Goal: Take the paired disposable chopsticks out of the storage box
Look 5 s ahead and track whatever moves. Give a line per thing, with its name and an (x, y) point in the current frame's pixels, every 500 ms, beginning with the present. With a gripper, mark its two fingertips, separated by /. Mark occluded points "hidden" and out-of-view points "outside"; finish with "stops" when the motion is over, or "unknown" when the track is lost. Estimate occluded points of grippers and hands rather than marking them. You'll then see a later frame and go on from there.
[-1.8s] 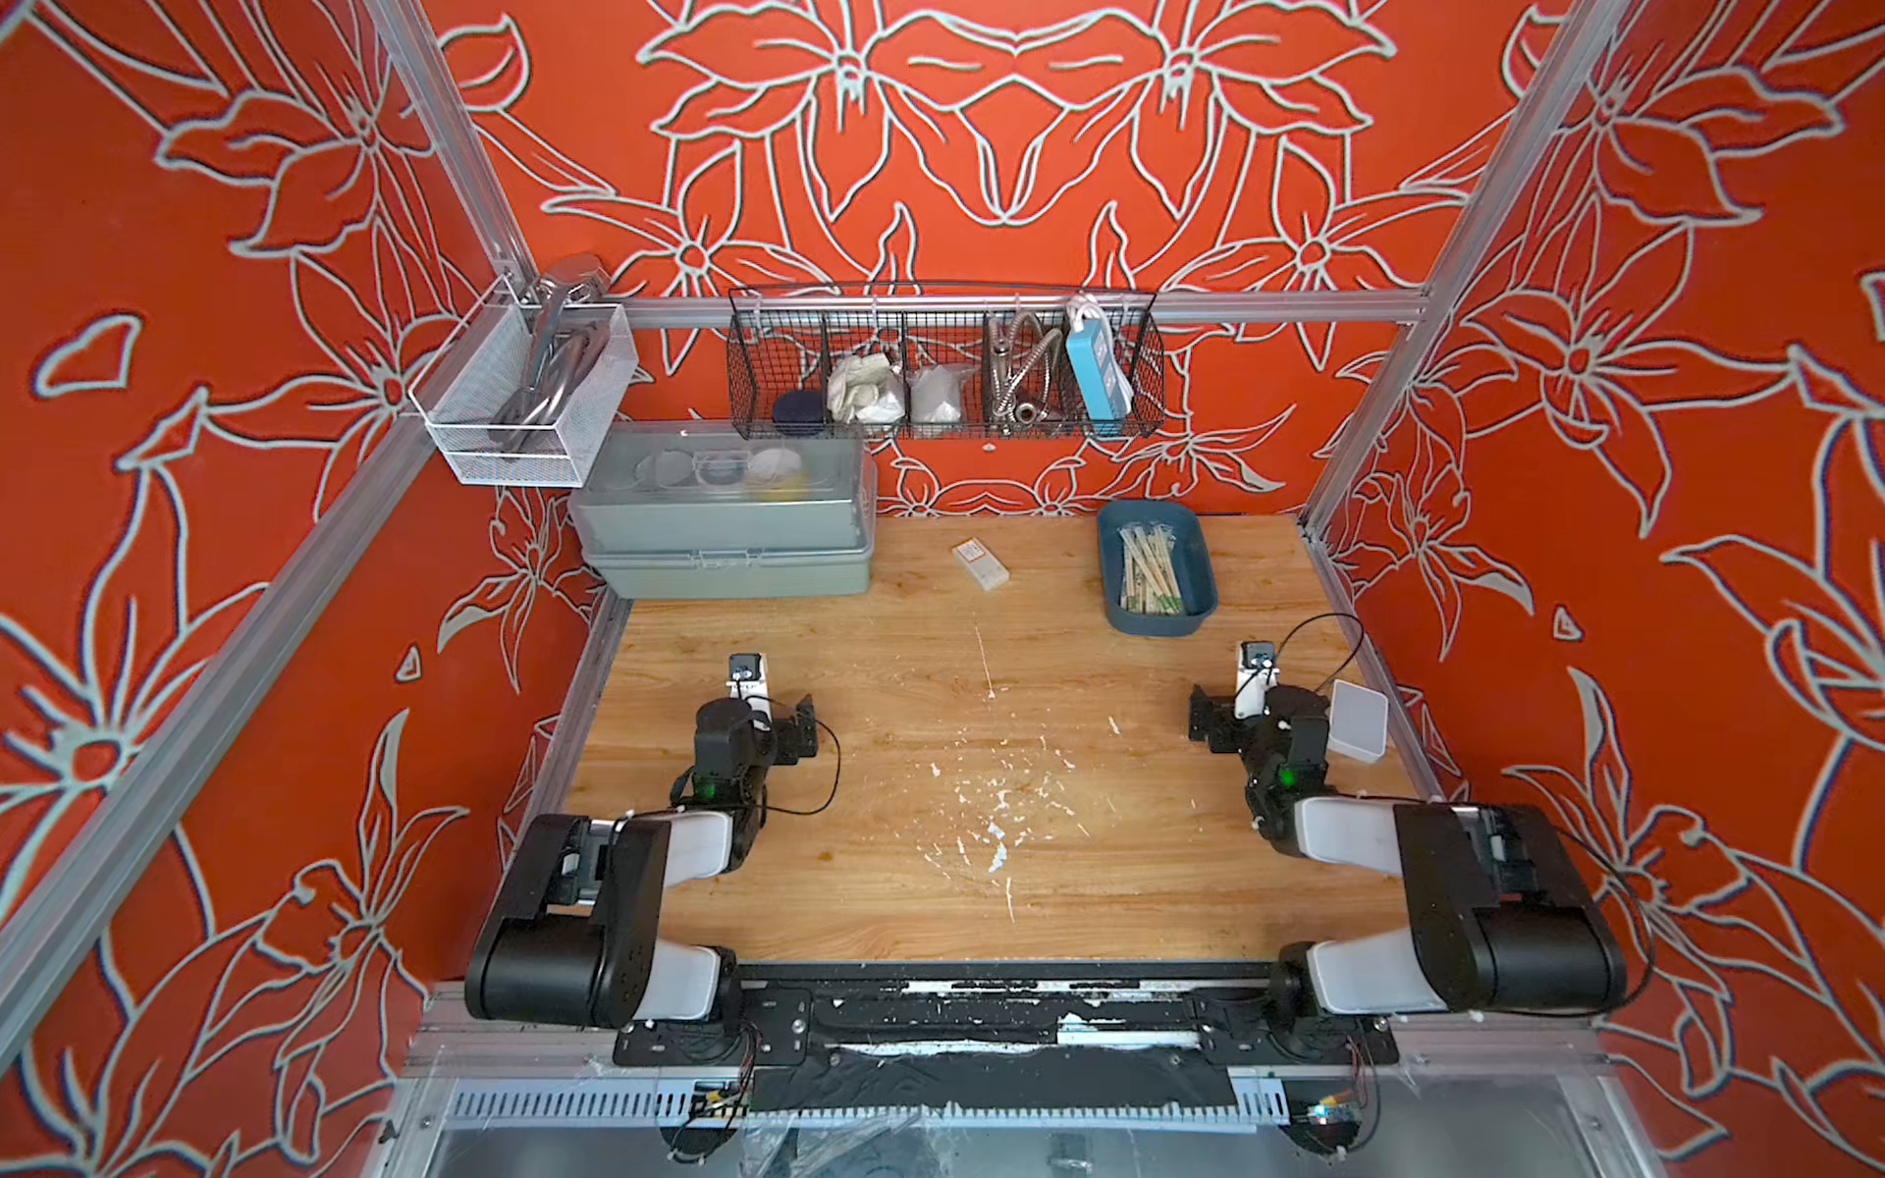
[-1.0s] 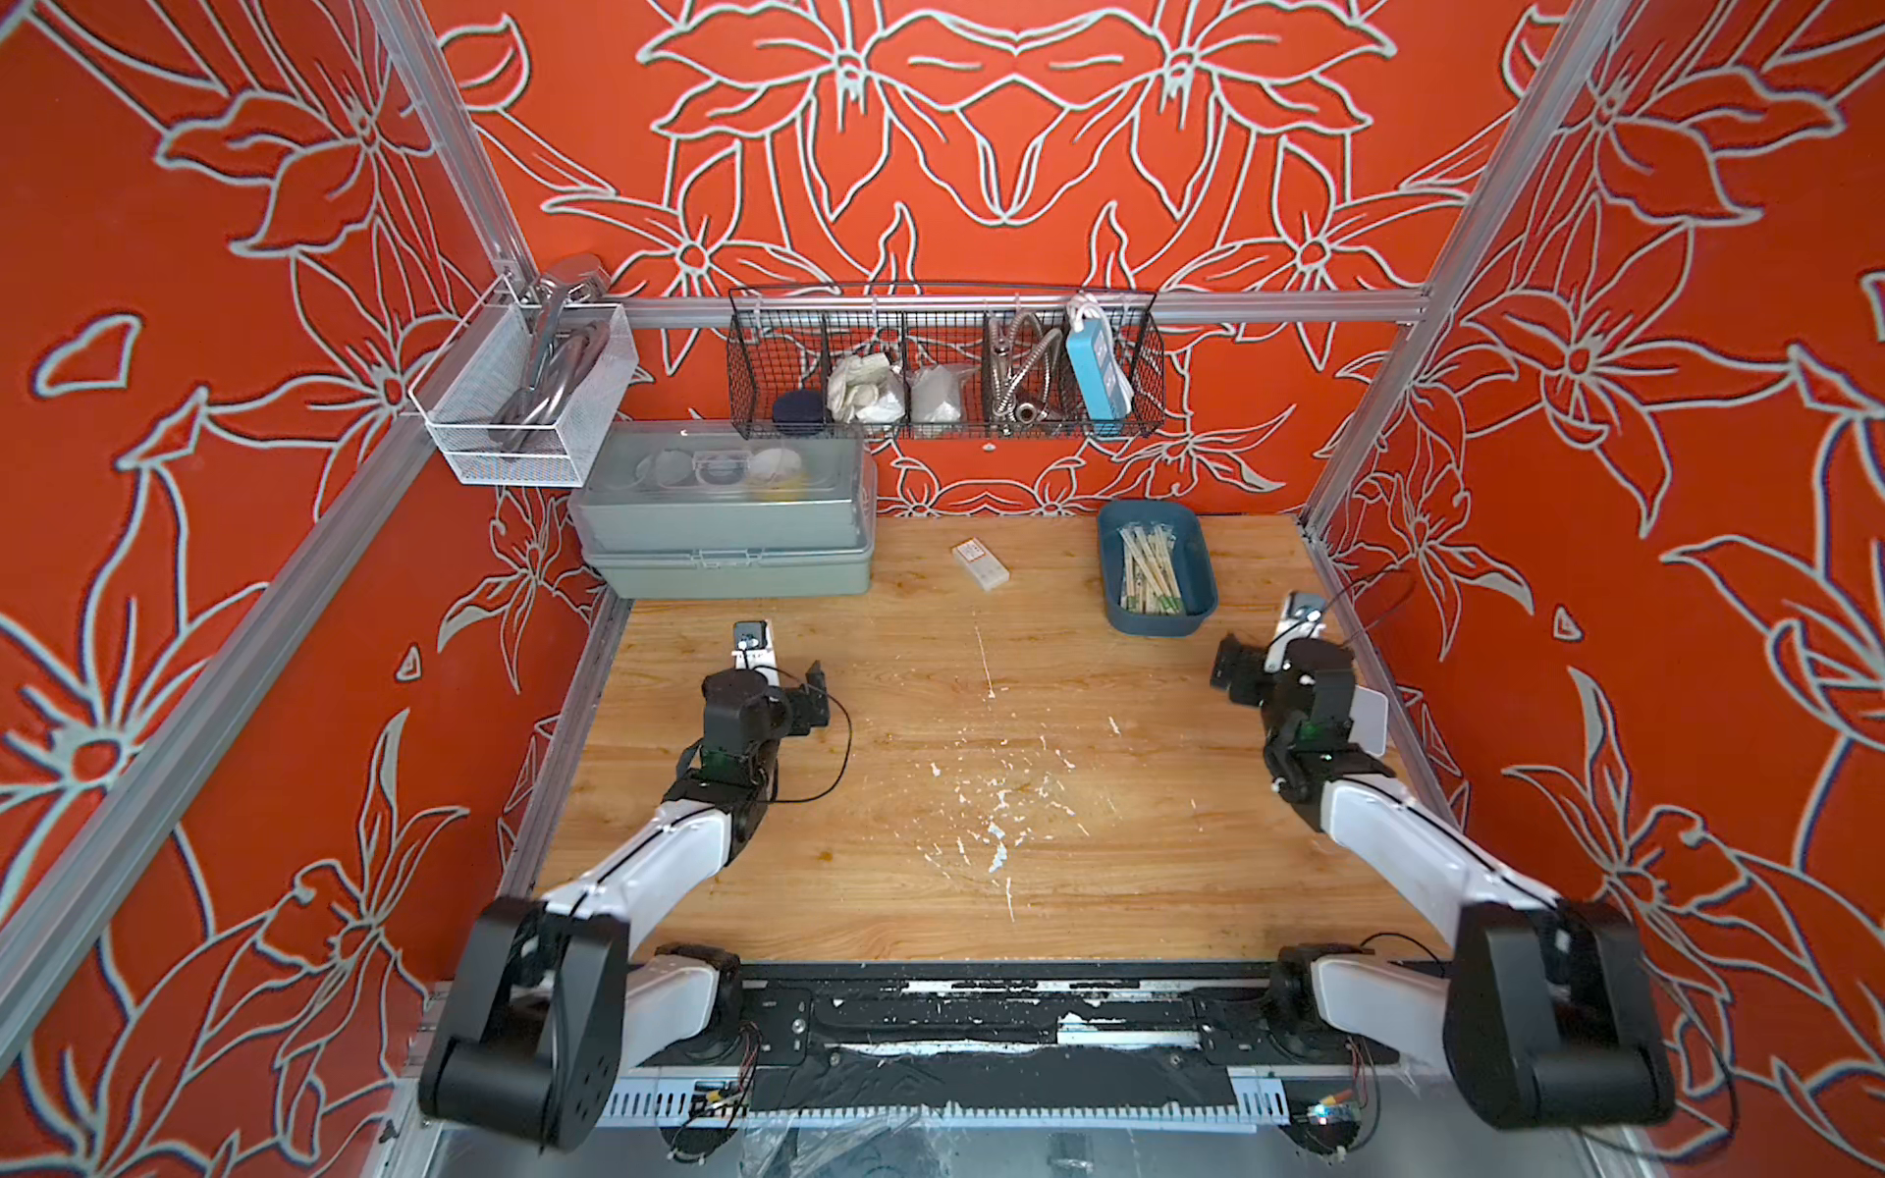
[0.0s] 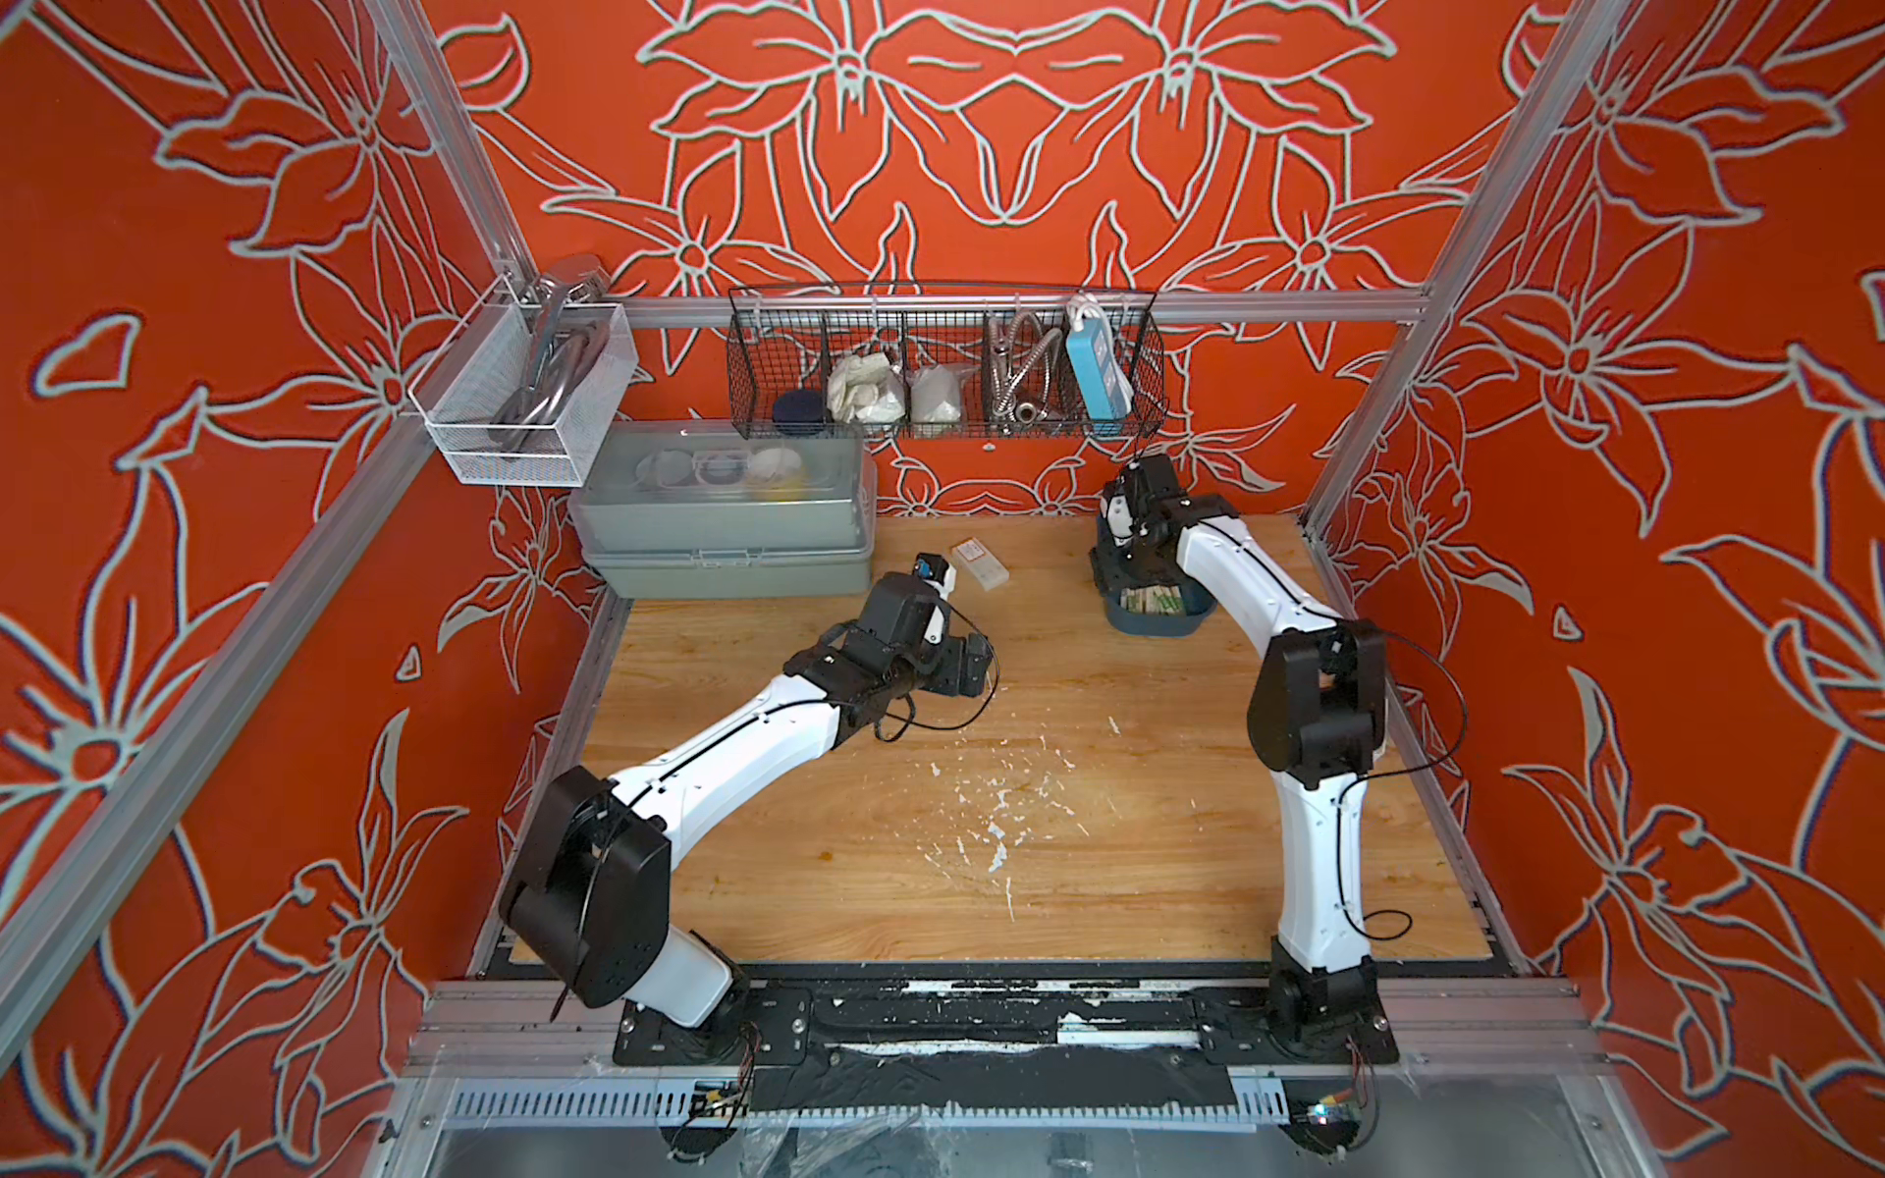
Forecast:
teal storage box: (1155, 565) (1143, 574) (1131, 621) (1109, 669) (1058, 706) (1021, 723) stops
wrapped chopstick pair: (1155, 568) (1146, 579) (1136, 627) (1117, 679) (1065, 720) (1028, 733) stops
wrapped chopstick pair: (1134, 571) hidden (1113, 651) (1096, 678) (1038, 718) (997, 735) stops
wrapped chopstick pair: (1140, 571) hidden (1119, 651) (1102, 678) (1044, 718) (1003, 735) stops
wrapped chopstick pair: (1166, 568) (1158, 579) (1146, 629) (1126, 681) (1076, 720) (1038, 735) stops
robot's left gripper: (926, 641)/(990, 653) (862, 708)/(930, 719) (817, 764)/(887, 778) (816, 757)/(887, 773) (805, 748)/(877, 762) (791, 752)/(864, 761) (798, 752)/(871, 762) (862, 753)/(921, 774) (865, 755)/(924, 778) stops
robot's right gripper: (1096, 581)/(1138, 573) (1094, 615)/(1108, 612) (1093, 651)/(1099, 650) (1066, 715)/(1073, 714) (1000, 765)/(1007, 762) (957, 786)/(967, 780) (944, 749)/(1005, 717) (1018, 709)/(1050, 698) (997, 709)/(1021, 701) stops

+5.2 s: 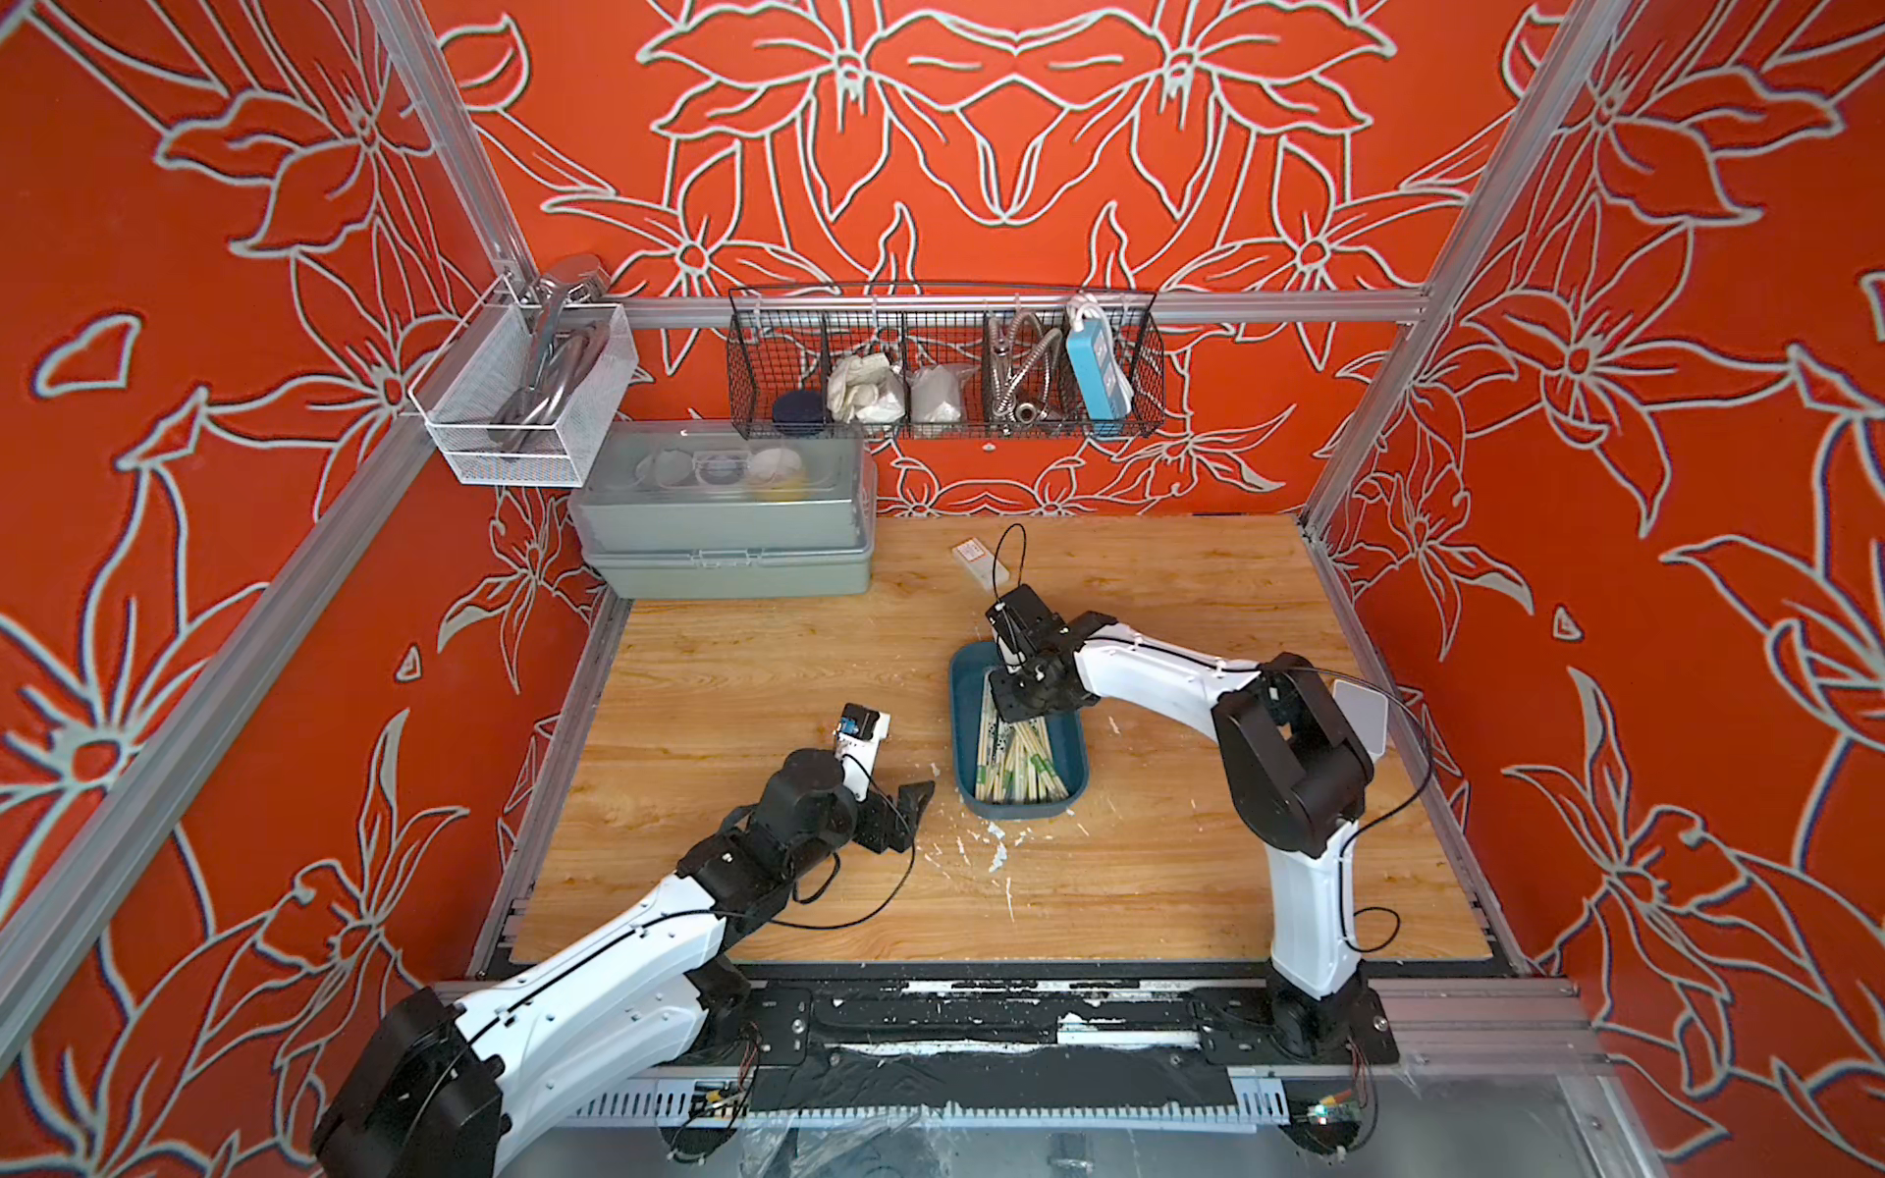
wrapped chopstick pair: (1034, 733) (1031, 733) (1031, 734) (1035, 735) (1040, 727) (1063, 704) (1069, 686) (1099, 671) (1103, 689) (1108, 707) (1113, 724)
robot's right gripper: (1010, 706)/(1020, 704) (1006, 691)/(1026, 686) (1009, 709)/(1025, 705) (1013, 706)/(1021, 704) (1023, 663)/(1031, 661) (1075, 649)/(1080, 649) (1080, 638)/(1085, 638) (1113, 626)/(1118, 626) (1144, 685)/(1149, 685) (1112, 690)/(1116, 690) (1101, 679)/(1107, 680)

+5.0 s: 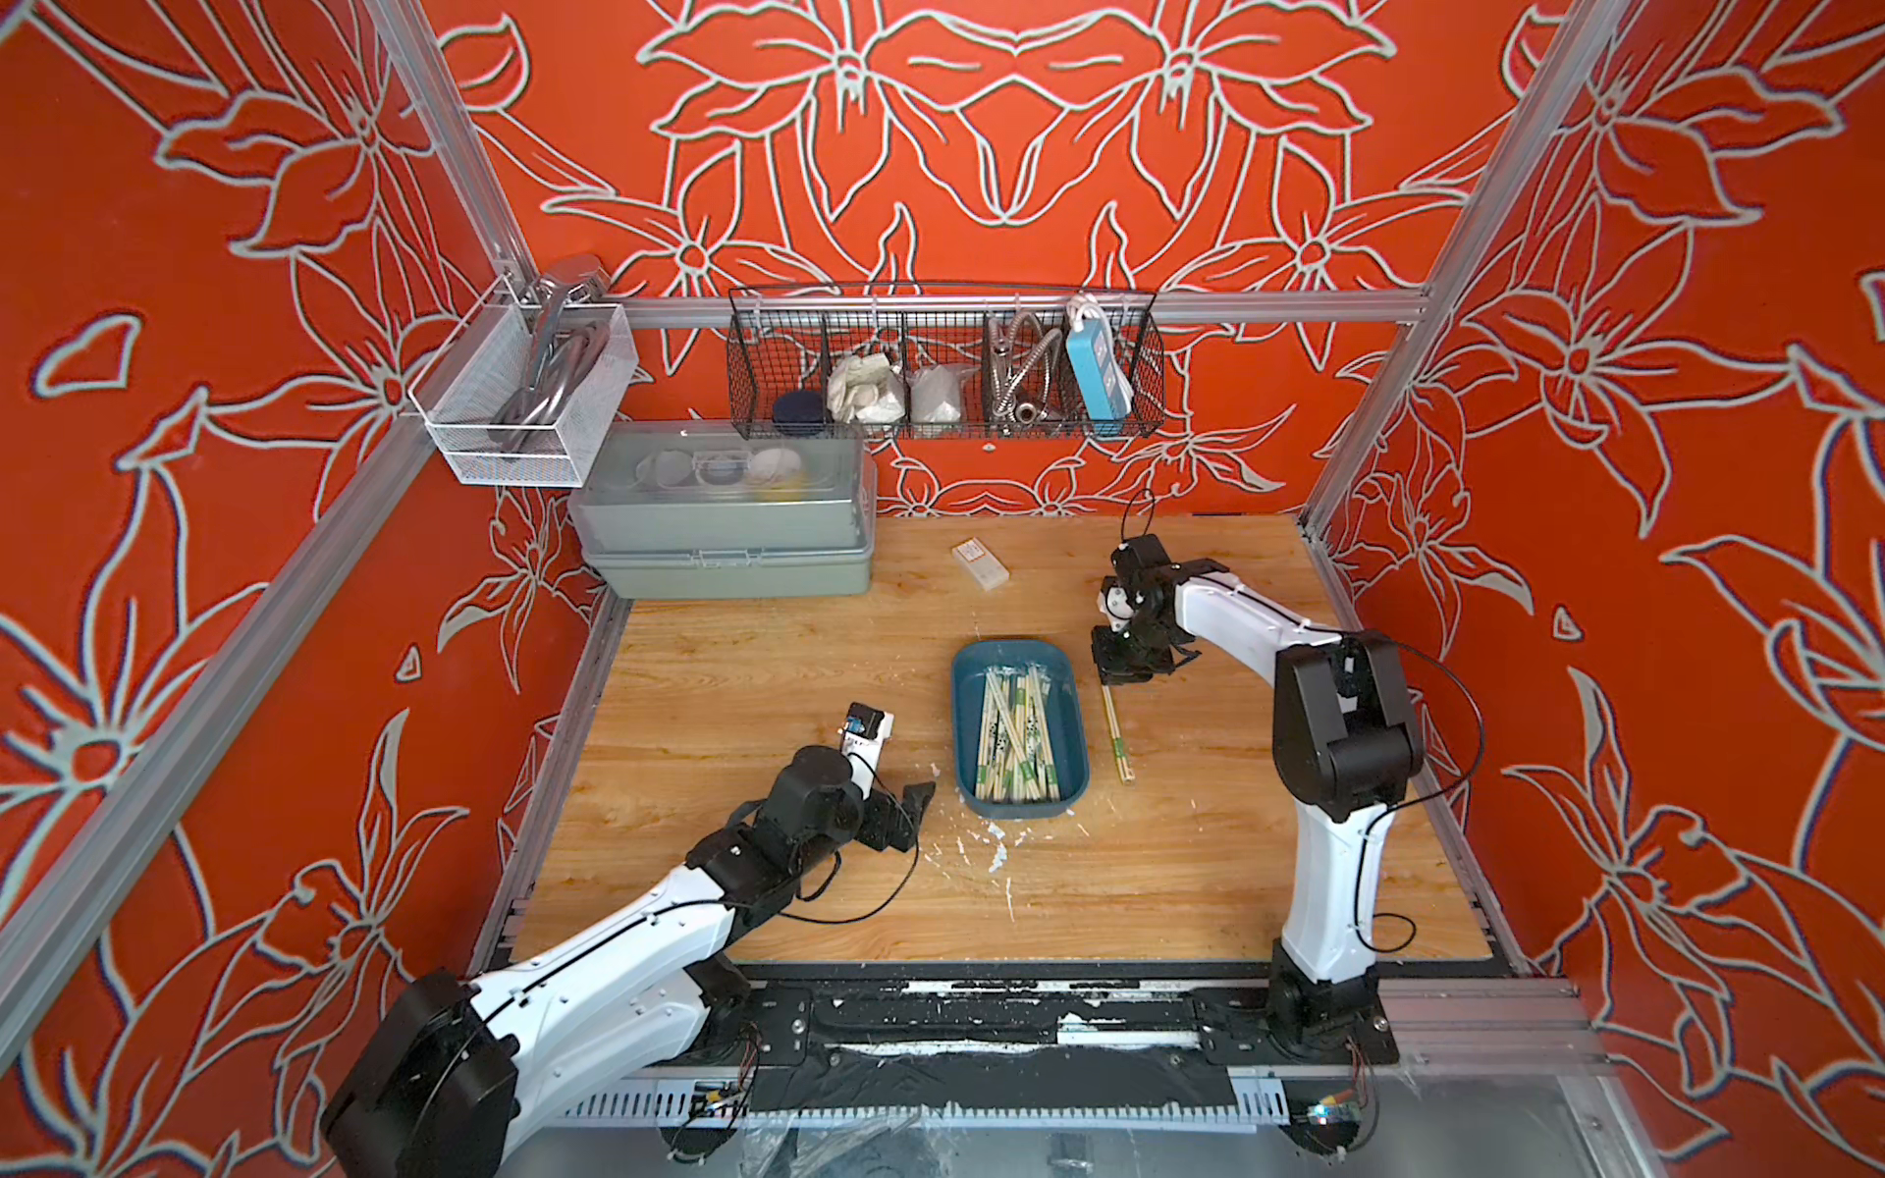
robot's left gripper: (867, 758)/(932, 787) (867, 762)/(932, 791) (870, 760)/(935, 788) (870, 760)/(935, 788) (870, 760)/(935, 788) (869, 760)/(934, 788) (868, 715)/(932, 725) (961, 698)/(1011, 700) (998, 716)/(1034, 718) (989, 711)/(1020, 711) (993, 722)/(1017, 723)
robot's right gripper: (1101, 679)/(1107, 680) (1097, 681)/(1119, 682) (1098, 702)/(1121, 702) (1106, 708)/(1117, 709) (1102, 719)/(1112, 720) (1103, 731)/(1124, 733) (1121, 680)/(1160, 680) (1123, 758)/(1163, 746) stops

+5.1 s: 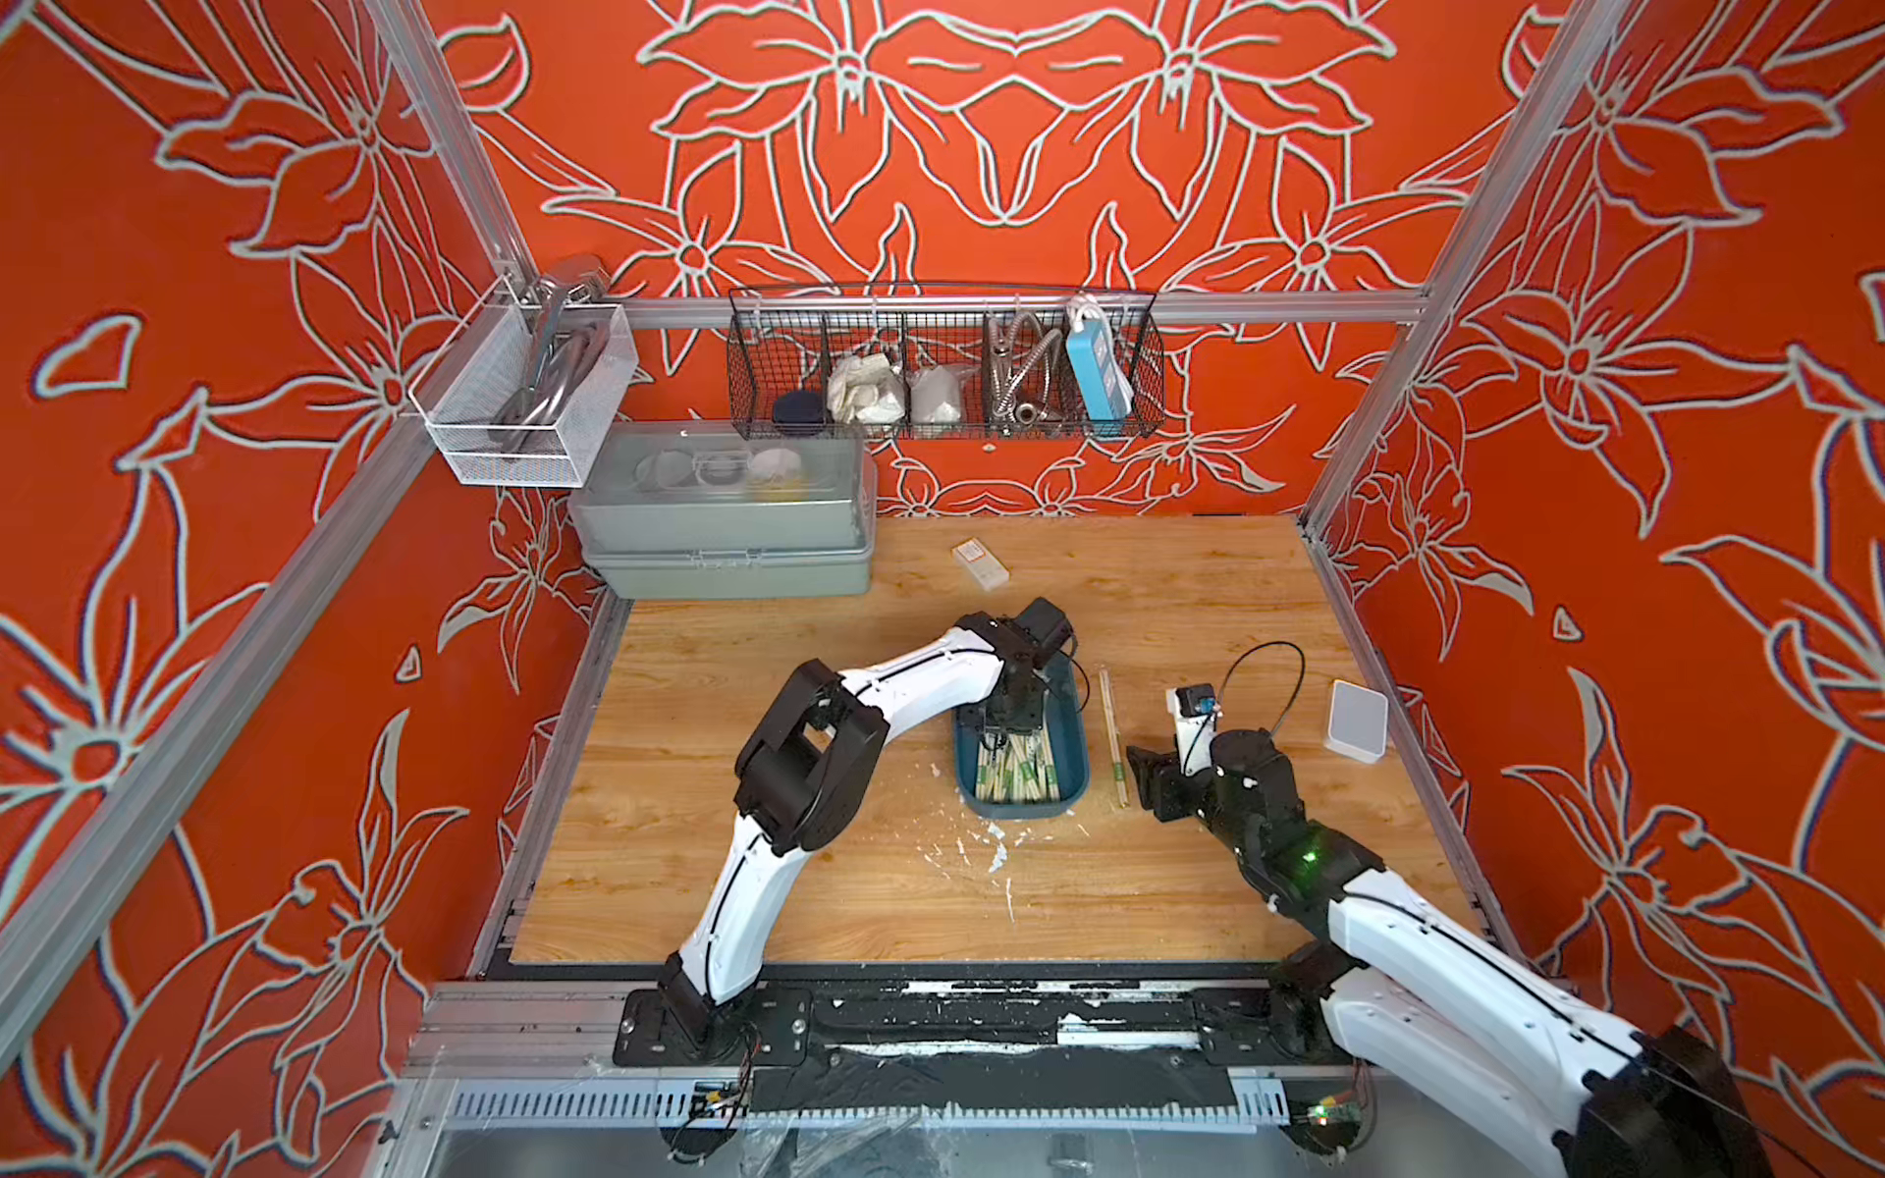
wrapped chopstick pair: (995, 736) (995, 736) (995, 736) (995, 736) (995, 736) (995, 736) (995, 736) (995, 736) (991, 732) (971, 726) (905, 734)
wrapped chopstick pair: (1001, 736) (1001, 736) (1001, 736) (1001, 736) (1001, 736) (1001, 736) (1001, 736) (1001, 736) (997, 732) (976, 726) (911, 734)
robot's left gripper: (994, 721)/(1018, 722) (1000, 719)/(1017, 720) (1004, 718)/(1020, 719) (1004, 717)/(1015, 718) (1001, 690)/(1012, 691) (995, 711)/(1017, 714) (987, 714)/(1004, 716) (993, 715)/(1000, 716) (998, 697)/(1002, 697) (986, 671)/(989, 671) (907, 698)/(910, 697)

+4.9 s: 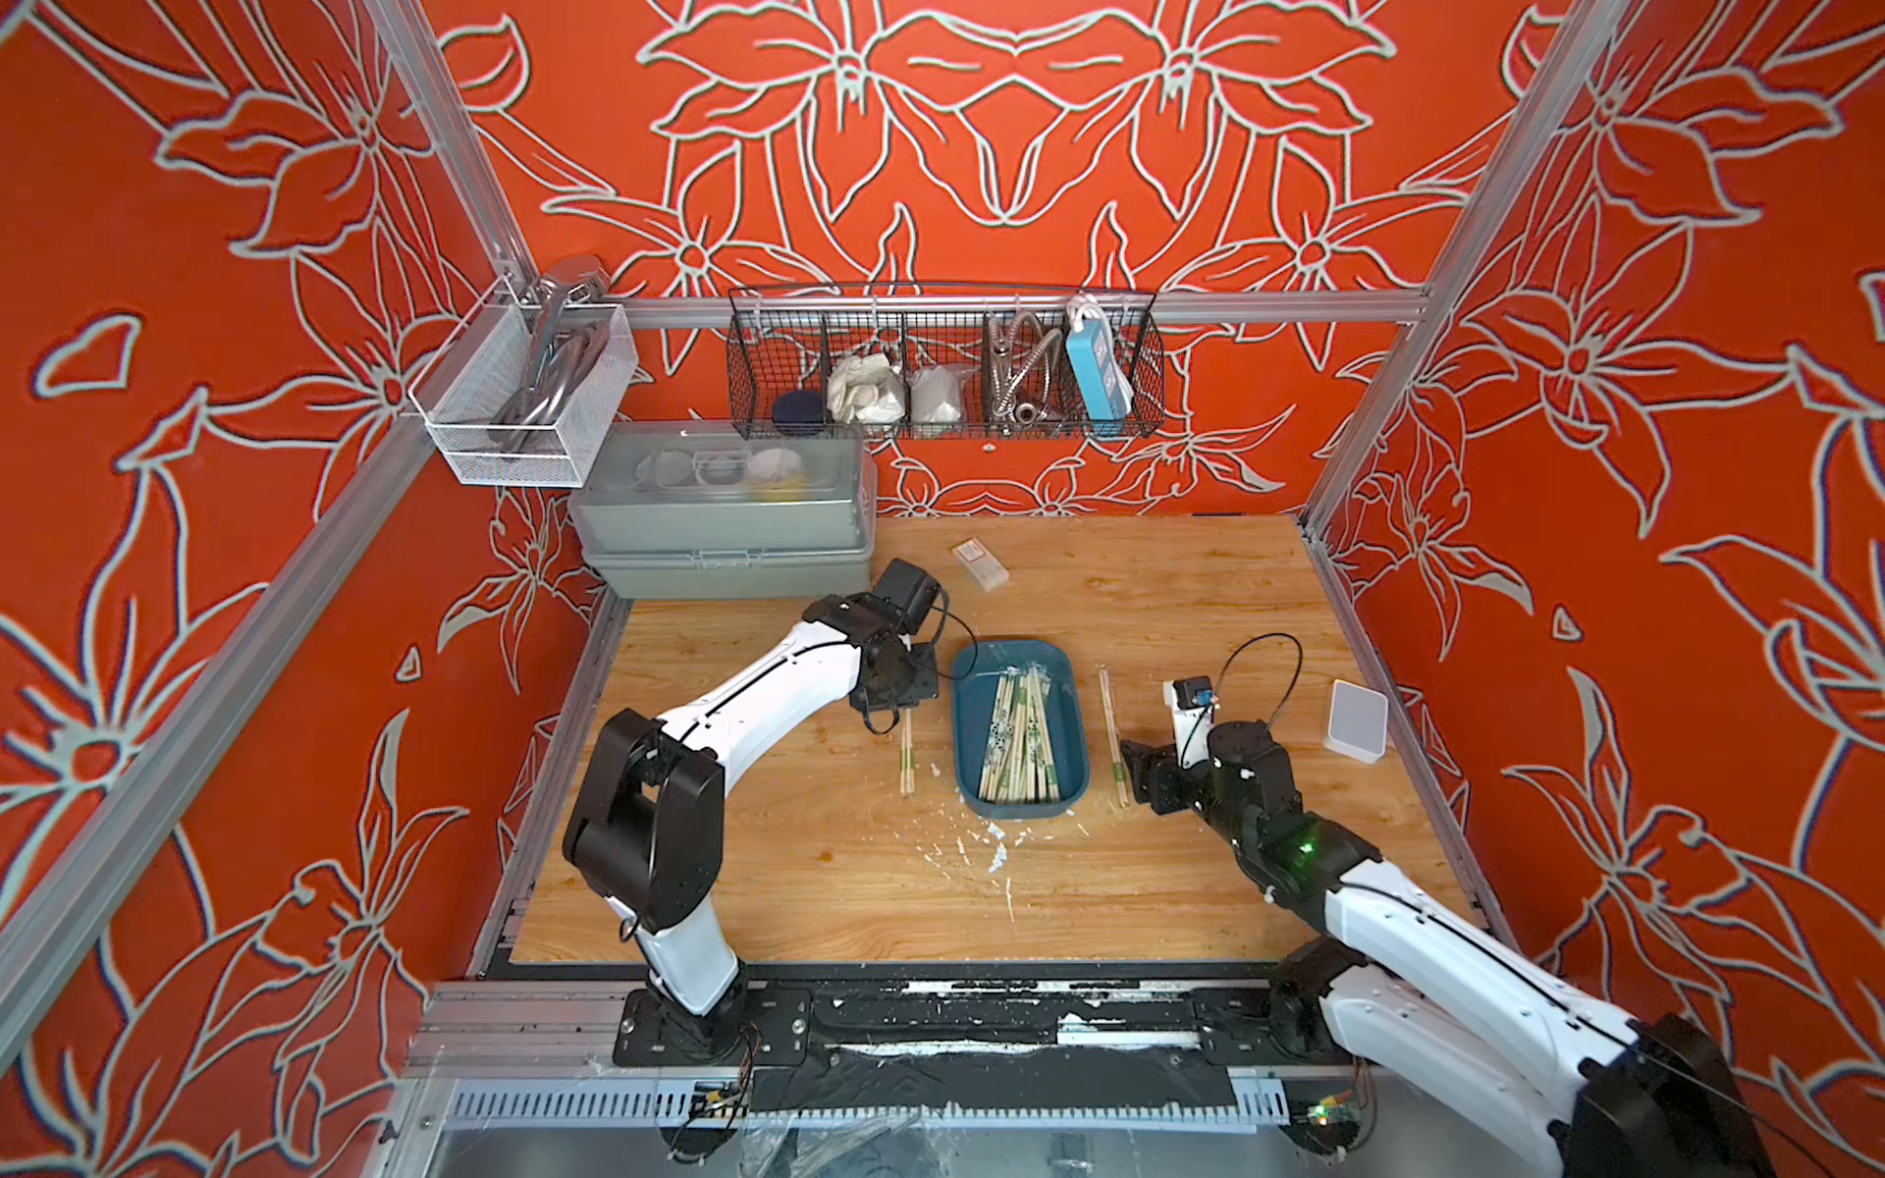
robot's left gripper: (909, 693)/(913, 692) (917, 713)/(922, 713) (914, 714)/(929, 711) (913, 713)/(929, 710) (901, 716)/(911, 714) (875, 716)/(894, 714) (875, 708)/(906, 705) (914, 719)/(942, 717) (921, 729)/(939, 729) stops

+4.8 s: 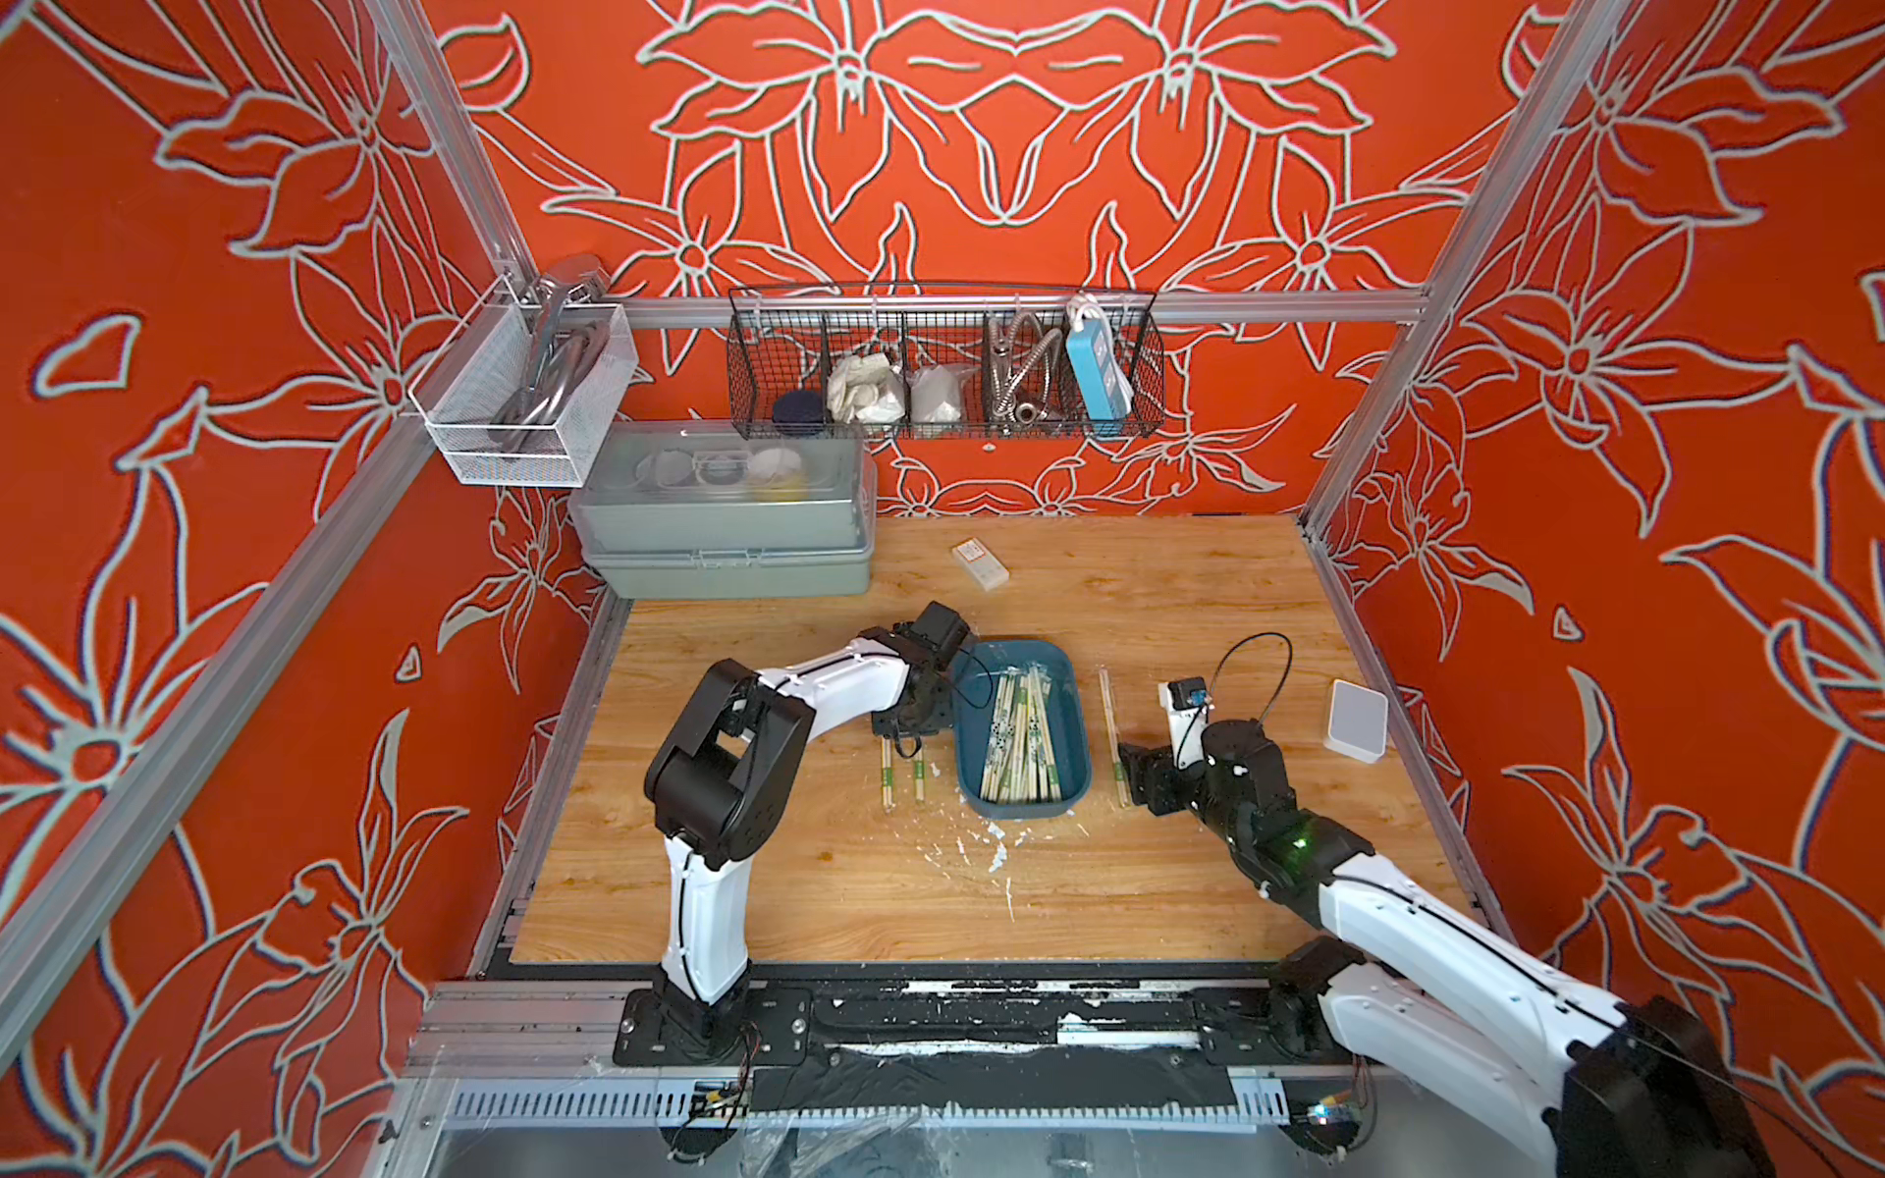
wrapped chopstick pair: (1046, 736) (1046, 736) (1046, 736) (1046, 736) (1046, 736) (1046, 736) (1049, 738) (1053, 734) (1060, 715) (1130, 726) (1150, 744)
robot's left gripper: (909, 724)/(923, 722) (905, 730)/(926, 728) (876, 716)/(913, 715) (862, 766)/(901, 782) (865, 758)/(904, 776) (869, 758)/(908, 775) (868, 758)/(907, 775) (866, 758)/(906, 774) (866, 756)/(909, 775) (881, 751)/(928, 779) (881, 750)/(933, 784)
robot's right gripper: (1119, 747)/(1170, 736) (1118, 748)/(1169, 736) (1074, 711)/(1118, 696) (1029, 702)/(1059, 691) (1022, 710)/(1044, 702) (1031, 711)/(1049, 706) (1029, 707)/(1038, 704) (1031, 704)/(1036, 703) (1034, 662)/(1039, 661) (1122, 659)/(1127, 659) (1138, 693)/(1144, 693)

